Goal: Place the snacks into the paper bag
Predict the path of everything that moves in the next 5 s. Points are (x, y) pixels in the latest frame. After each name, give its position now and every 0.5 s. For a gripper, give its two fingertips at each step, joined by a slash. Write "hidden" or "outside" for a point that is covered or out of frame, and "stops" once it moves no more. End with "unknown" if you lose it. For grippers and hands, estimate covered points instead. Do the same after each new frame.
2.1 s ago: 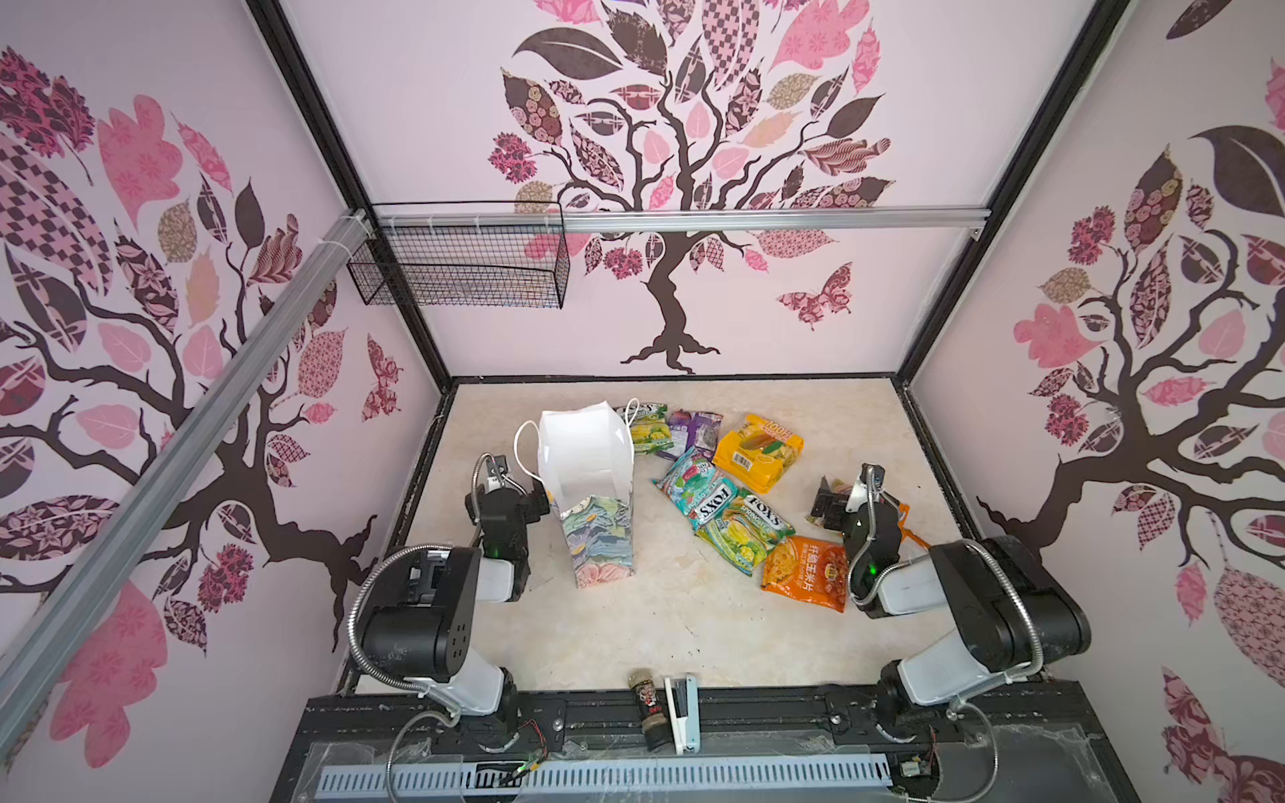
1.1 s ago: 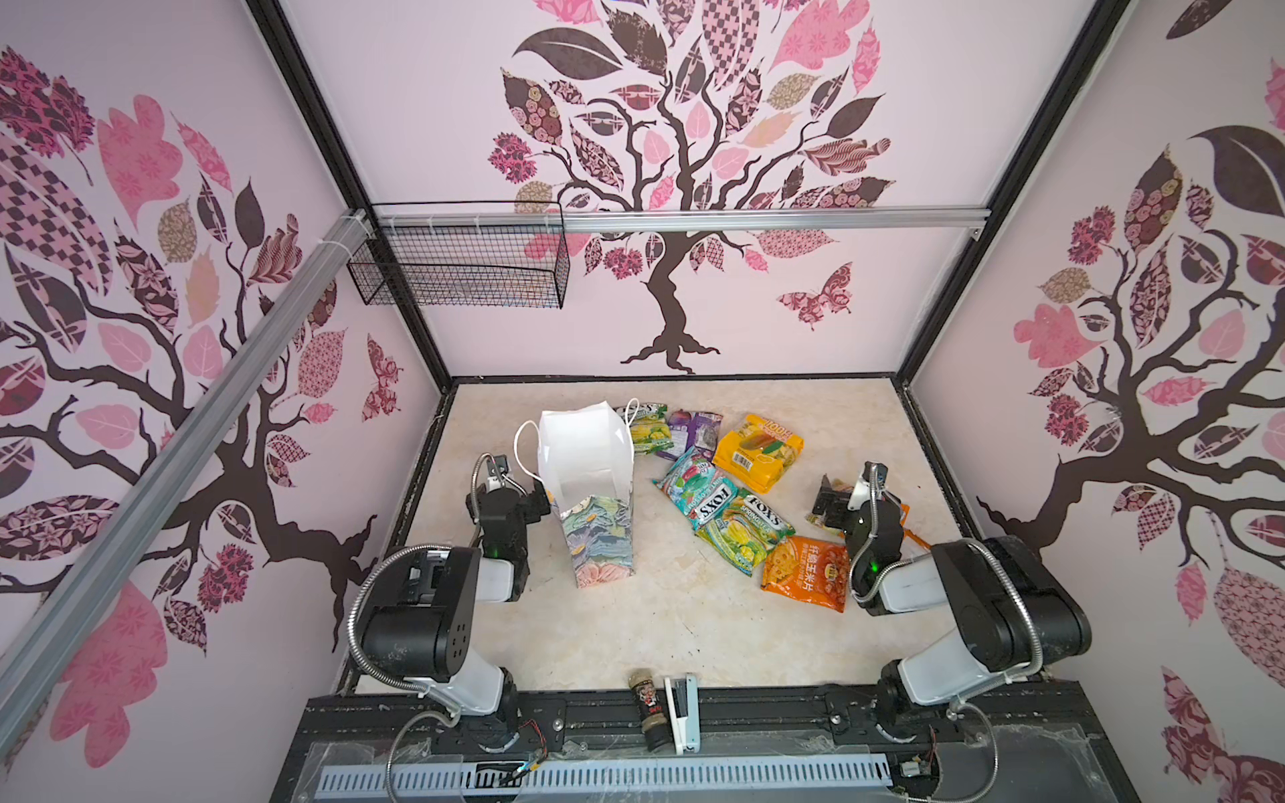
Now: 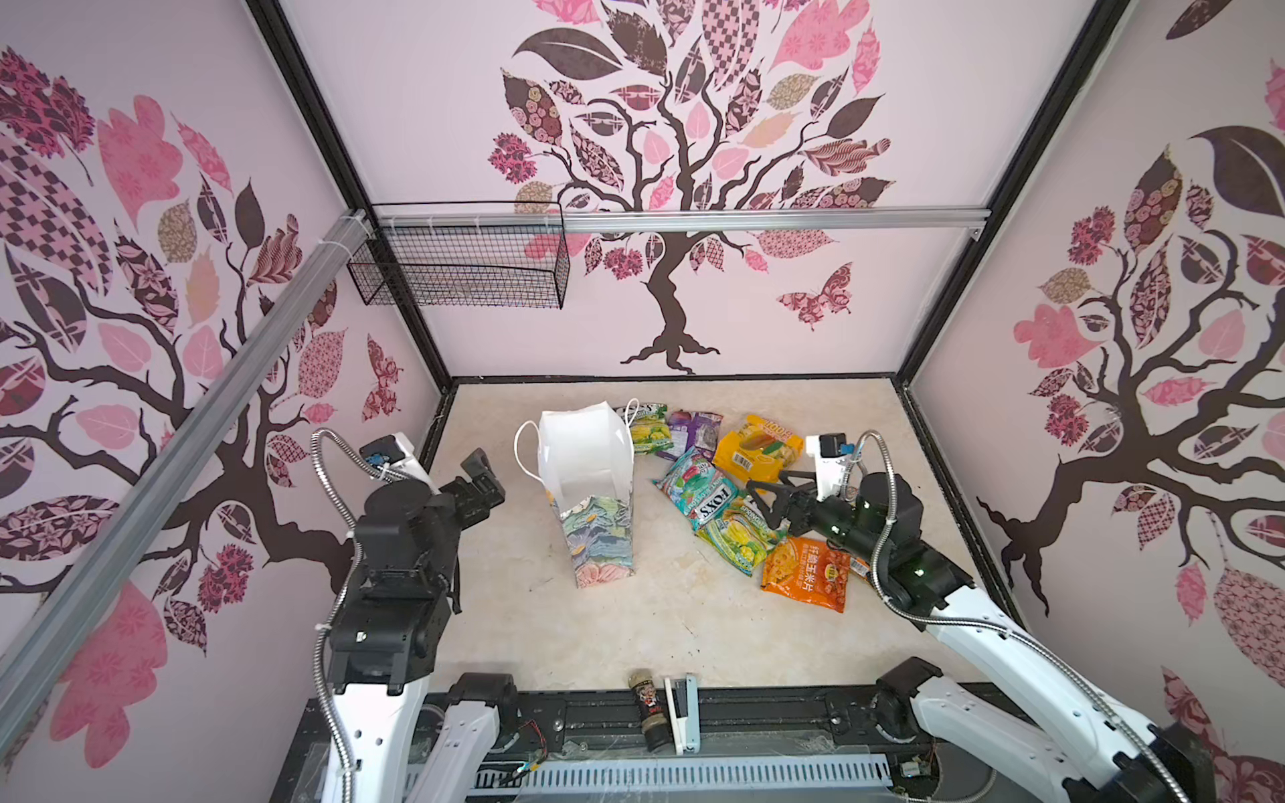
patterned paper bag: (590, 494) (590, 494) (590, 494) (590, 494) (585, 495) (577, 497) (580, 498) (580, 501) (567, 508) stops
left gripper: (464, 462)/(482, 450) (512, 476)/(542, 474) (514, 452)/(544, 450) (509, 454)/(536, 453) (512, 465)/(533, 463) (519, 466)/(532, 465) (533, 461)/(542, 463) (544, 460)/(550, 464) (541, 472)/(547, 476) (531, 482)/(537, 486) (528, 481)/(534, 485)
right gripper: (749, 486)/(785, 474) (689, 524)/(719, 496) (715, 540)/(749, 514) (702, 530)/(737, 507) (691, 530)/(726, 508) (690, 537)/(725, 515) (704, 545)/(735, 523) (715, 553)/(743, 531) (715, 558)/(741, 536) stops

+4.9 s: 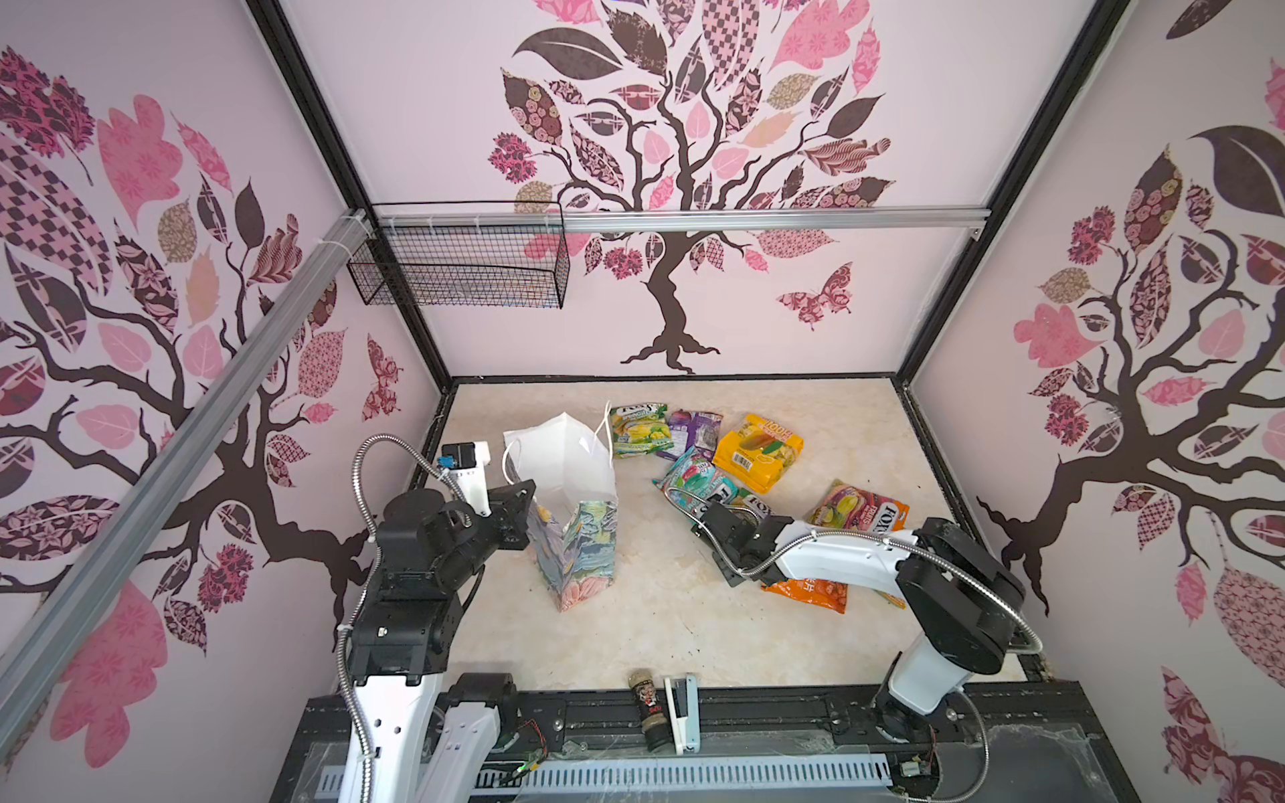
green Fox's candy packet: (743, 532) (743, 531) (740, 526) (735, 515) (731, 505) (726, 494) (716, 472) (705, 444) (681, 442) (644, 445) (602, 454)
right gripper: (719, 556)/(739, 542) (722, 553)/(733, 545) (722, 551)/(728, 545) (723, 543)/(729, 537) (727, 531)/(733, 525) (730, 518)/(736, 512) (720, 490)/(725, 484) (716, 461)/(719, 455) (697, 456)/(699, 450) (665, 455)/(666, 449) (626, 465)/(626, 458)

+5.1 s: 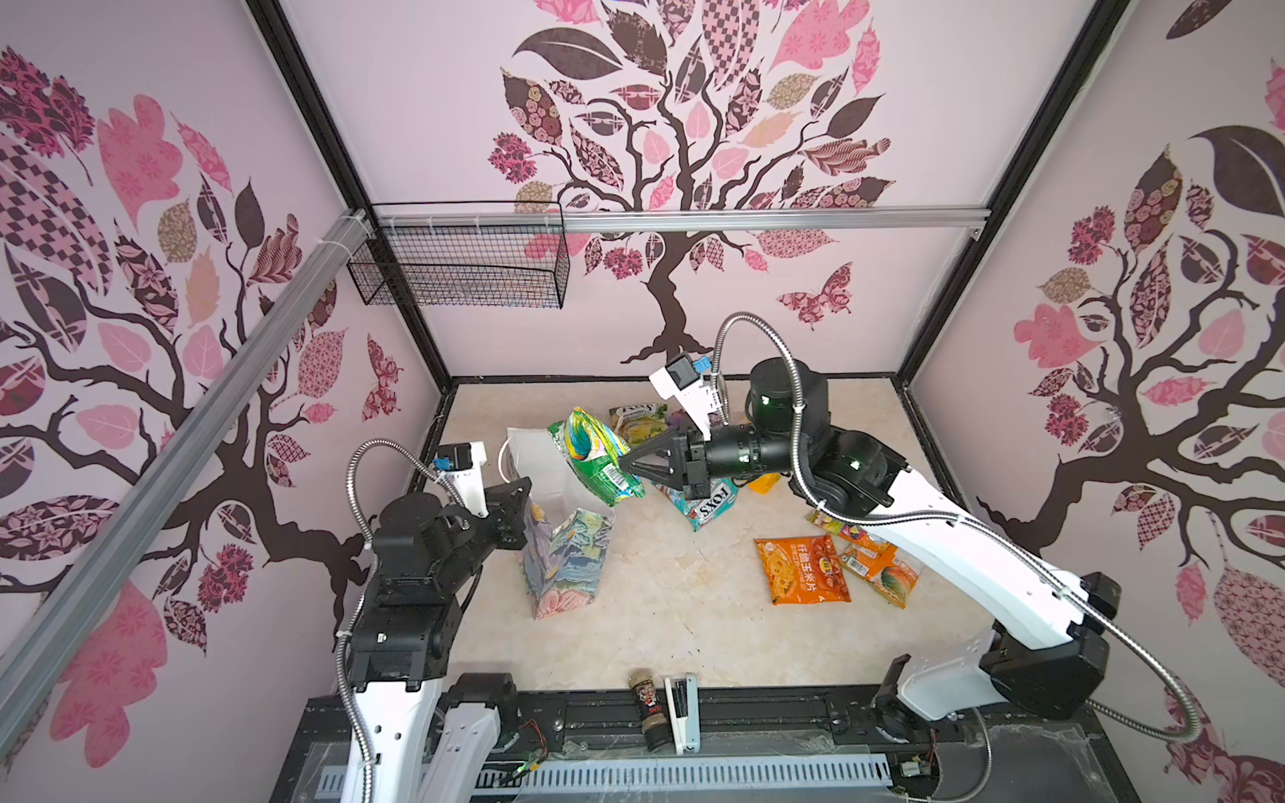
green Fox's candy packet: (596, 456) (580, 457) (564, 463) (564, 470) hidden hidden hidden hidden hidden hidden hidden
right gripper: (620, 466)/(620, 460) (599, 462)/(599, 456) (579, 464)/(579, 458) (573, 469)/(574, 463) (570, 475)/(573, 467) (595, 476)/(602, 464) (657, 489)/(671, 477) (714, 505)/(735, 493) (736, 543)/(761, 529) (743, 573)/(771, 553) (745, 577)/(774, 557)

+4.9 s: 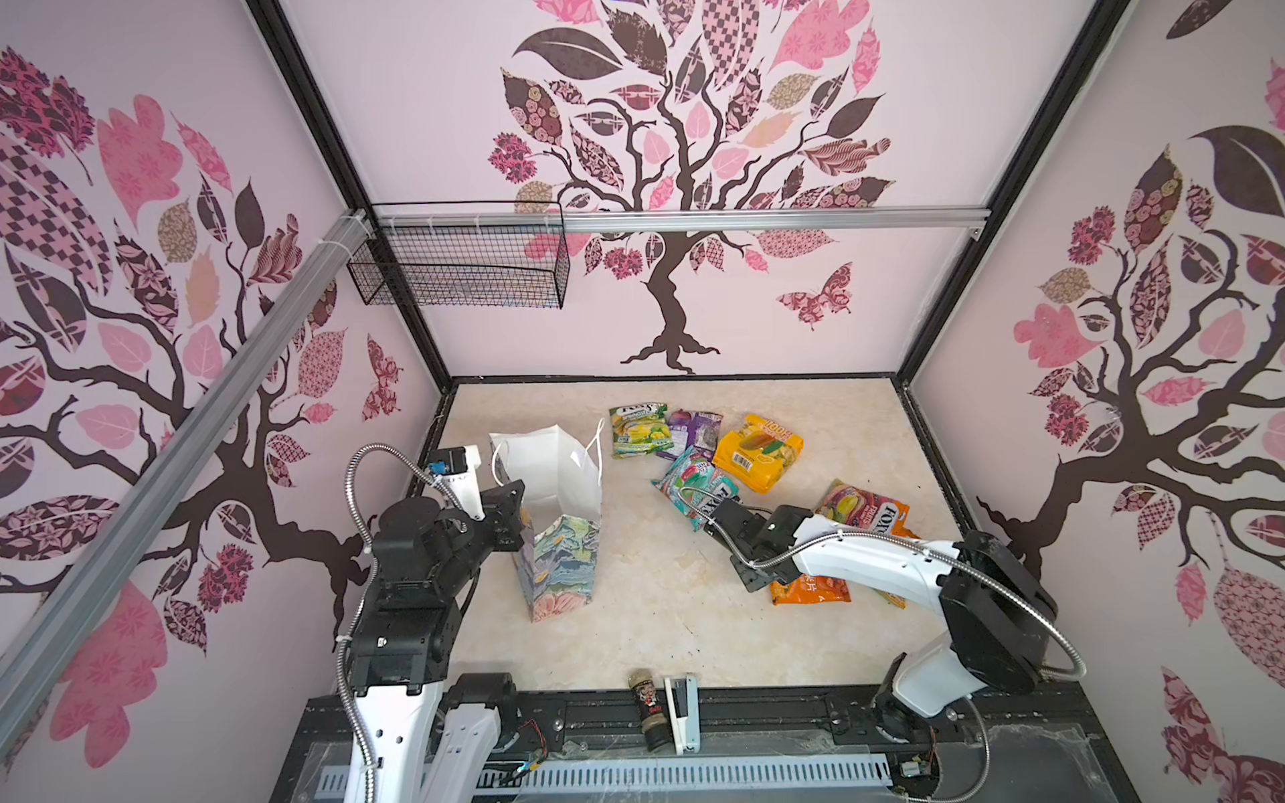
orange chip packet: (803, 570) (803, 570) (803, 570) (803, 568) (803, 566) (787, 572) (765, 566) (745, 554) (709, 542) (679, 520) (650, 501)
right gripper: (745, 576)/(773, 556) (749, 580)/(777, 560) (755, 582)/(777, 564) (763, 578)/(773, 570) (763, 576)/(771, 570) (747, 574)/(755, 568) (741, 558)/(747, 552) (729, 542)/(733, 536) (700, 533)/(702, 527) (676, 516)/(677, 510) (650, 499)/(650, 493)

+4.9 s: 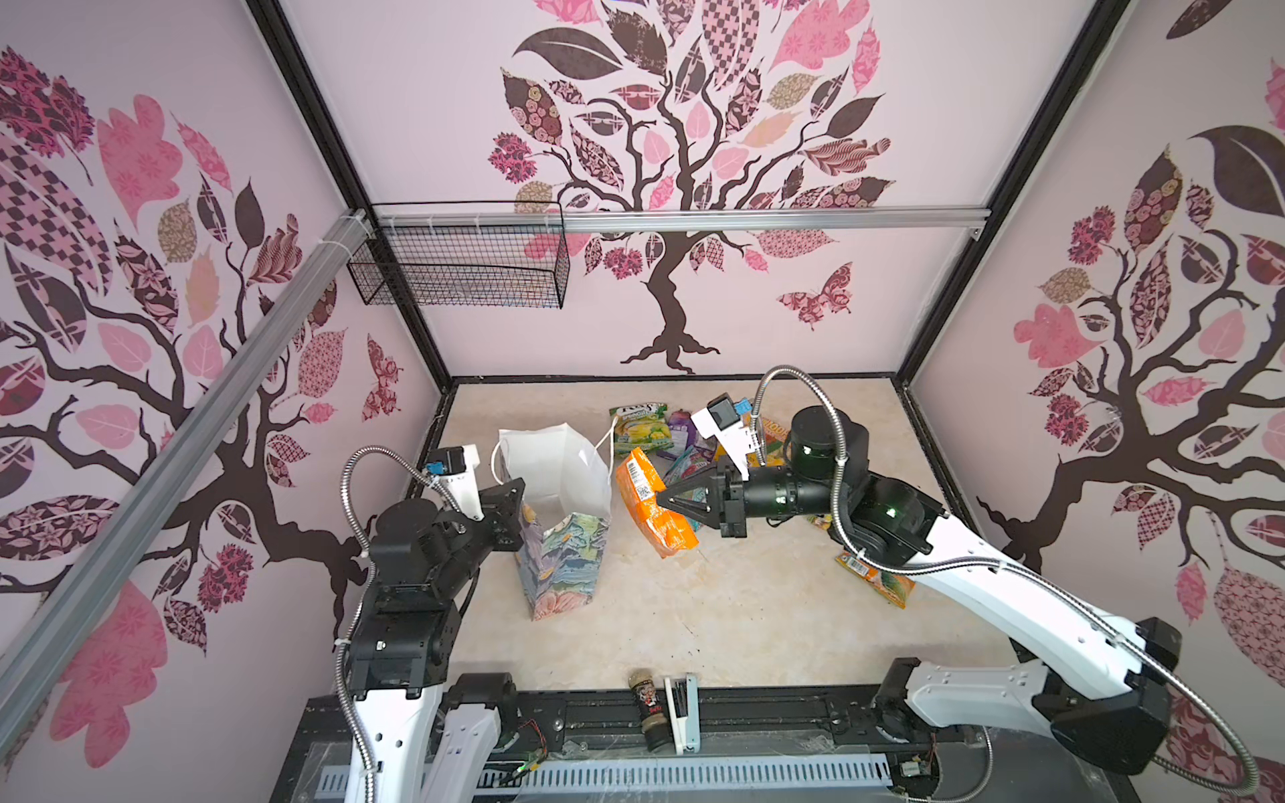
orange chip packet: (657, 504) (624, 492) (582, 468) (548, 448) (558, 458) (575, 471) (579, 501) (576, 515) stops
right gripper: (657, 502)/(657, 496) (624, 488)/(624, 482) (586, 462)/(586, 456) (552, 442)/(552, 436) (558, 448)/(558, 442) (570, 460)/(570, 454) (574, 464)/(576, 455) (576, 464)/(580, 452) (606, 453)/(618, 439) (699, 457)/(720, 443) (788, 470)/(814, 462)

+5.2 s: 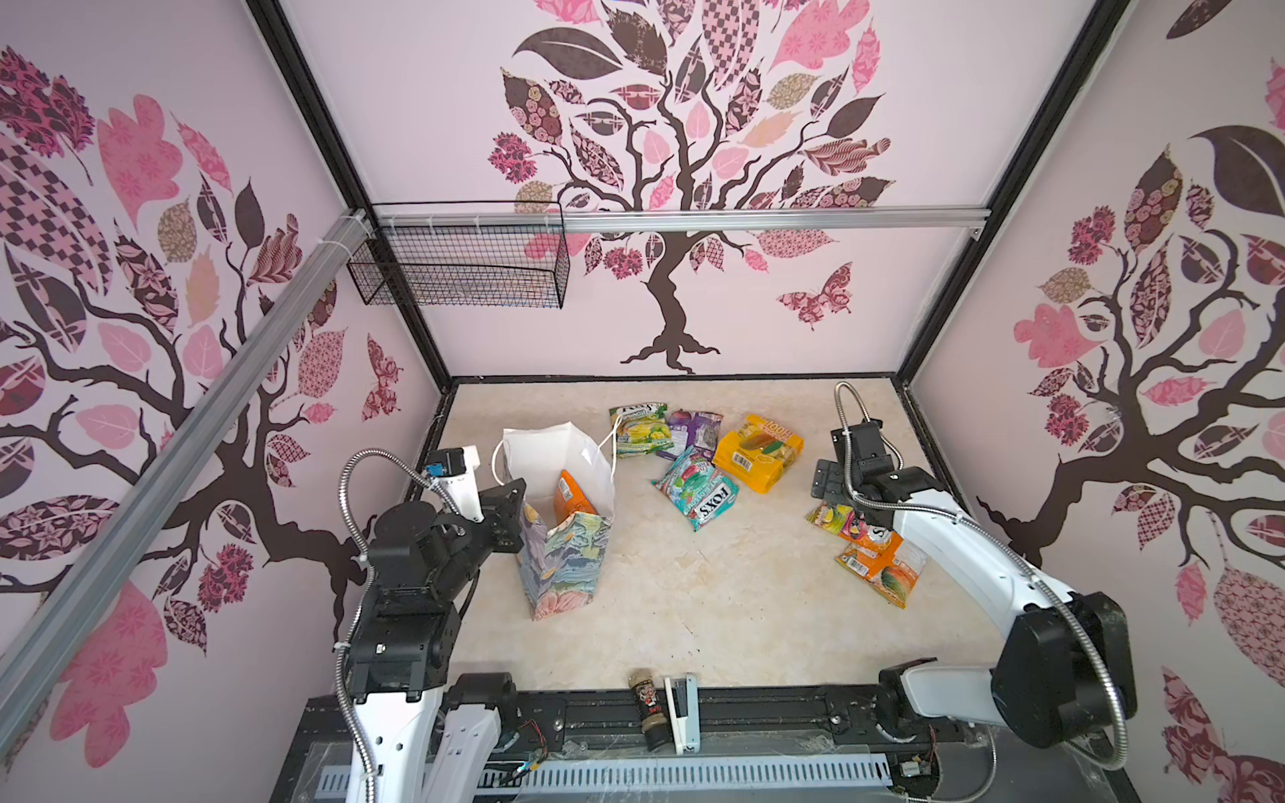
pink Fox's candy packet: (859, 514) (859, 514) (852, 514) (837, 514) (823, 514) (823, 514) (822, 515) (819, 518) (790, 531) (773, 537) (773, 536)
right gripper: (815, 476)/(841, 470) (817, 489)/(842, 480) (820, 502)/(842, 488) (804, 509)/(825, 489) (778, 528)/(798, 505) (779, 533)/(798, 510) (803, 497)/(818, 473) (792, 496)/(804, 470) (769, 524)/(783, 499) (759, 556)/(773, 530) (770, 565)/(784, 541)

